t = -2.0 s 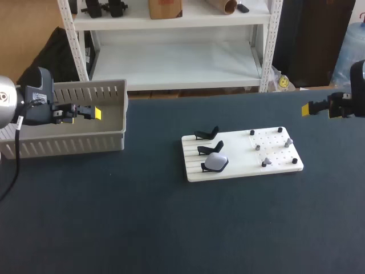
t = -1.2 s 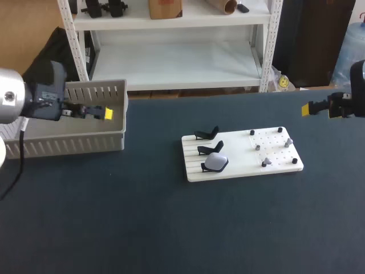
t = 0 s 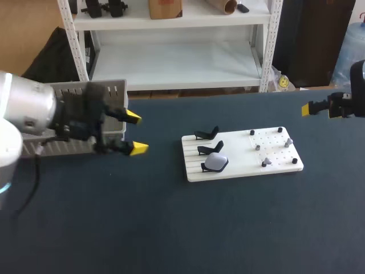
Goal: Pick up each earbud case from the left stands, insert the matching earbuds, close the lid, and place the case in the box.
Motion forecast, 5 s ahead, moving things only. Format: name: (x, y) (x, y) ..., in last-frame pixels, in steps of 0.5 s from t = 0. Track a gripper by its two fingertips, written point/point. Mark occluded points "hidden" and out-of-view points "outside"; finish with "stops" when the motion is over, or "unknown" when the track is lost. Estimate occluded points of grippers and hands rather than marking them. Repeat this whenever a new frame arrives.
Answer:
lavender earbud case: (216, 162) (216, 162) (216, 162) (216, 162) (216, 162) (216, 162) (216, 162) (216, 162) (217, 162) (217, 157) (218, 144)
robot's left gripper: (138, 121)/(144, 146) (179, 138)/(183, 163) (201, 140)/(205, 164) (201, 145)/(205, 168) (205, 150)/(211, 173) (208, 155)/(213, 172) (212, 159)/(215, 171) (214, 160)/(216, 170) (214, 162)/(216, 168) (213, 161)/(214, 167) (215, 154)/(215, 160)

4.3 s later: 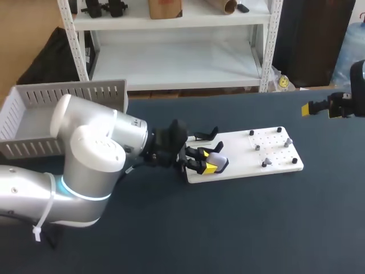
lavender earbud case: (216, 162) (218, 149) (219, 137) (223, 125) (237, 117) (243, 116) (241, 119) (231, 122) (222, 124) (216, 123) (214, 119)
robot's left gripper: (214, 162)/(215, 168) (214, 158)/(216, 164) (214, 142)/(215, 148) (222, 125)/(223, 131) (236, 116)/(236, 123) (242, 115)/(242, 122) (243, 123)/(243, 130) (233, 126)/(233, 133) (224, 128)/(225, 136) (216, 128)/(217, 134) (216, 121)/(217, 127)
robot's right gripper: (305, 112)/(330, 115) (305, 112)/(330, 115) (305, 112)/(330, 115) (276, 120)/(301, 120) (255, 125)/(281, 122) (249, 126)/(275, 122) (250, 120)/(276, 117) (273, 123)/(298, 114) (285, 133)/(313, 121) (292, 146)/(323, 134) (293, 150)/(325, 138)

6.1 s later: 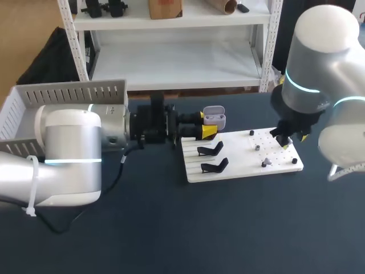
lavender earbud: (289, 142) (289, 142) (289, 142) (289, 142) (289, 142) (290, 142) (290, 140) (284, 129) (278, 119) (279, 117) (261, 113)
robot's right gripper: (286, 146)/(299, 139) (285, 149)/(299, 142) (285, 148)/(297, 142) (286, 149)/(297, 143) (286, 146)/(296, 142) (287, 147)/(295, 143) (289, 144)/(294, 142) (281, 134)/(287, 131) (275, 124)/(282, 122) (278, 120)/(285, 118) (260, 117)/(267, 116)

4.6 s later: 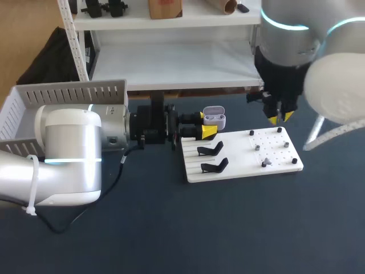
lavender earbud: (279, 116) (254, 111) (231, 102) (216, 103) (216, 111) (218, 118) stops
robot's right gripper: (277, 120)/(284, 118) (251, 114)/(259, 114) (231, 105)/(238, 106) (217, 105)/(224, 105) (217, 112)/(224, 113) (219, 118)/(226, 119) (218, 117)/(225, 117) stops

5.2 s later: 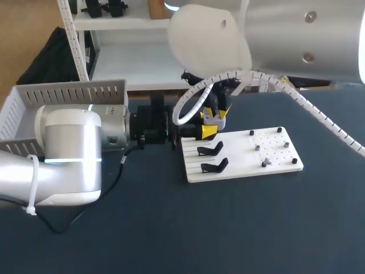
robot's right gripper: (217, 116)/(224, 118) (218, 117)/(224, 119) (215, 118)/(223, 121) (209, 118)/(224, 122) (214, 120)/(229, 125) (211, 116)/(228, 120) (229, 130)/(247, 134) (256, 150)/(273, 156) (256, 158)/(272, 162) (262, 164)/(277, 169) (262, 164)/(276, 170)

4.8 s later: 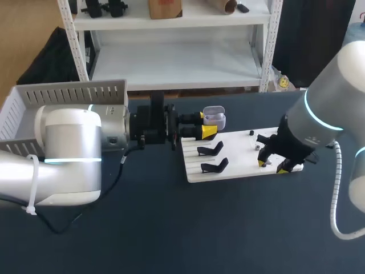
lavender earbud: (267, 162) (267, 162) (267, 162) (267, 162) (265, 149) (253, 131) (236, 111) (223, 108) (214, 110) (213, 114) (212, 116)
robot's right gripper: (263, 165)/(278, 171) (262, 163)/(275, 169) (263, 164)/(273, 168) (264, 164)/(269, 166) (262, 150)/(268, 152) (255, 136)/(262, 136) (232, 111)/(239, 110) (213, 105)/(220, 103) (211, 111)/(217, 109) (209, 113)/(215, 111) (208, 116)/(214, 114)

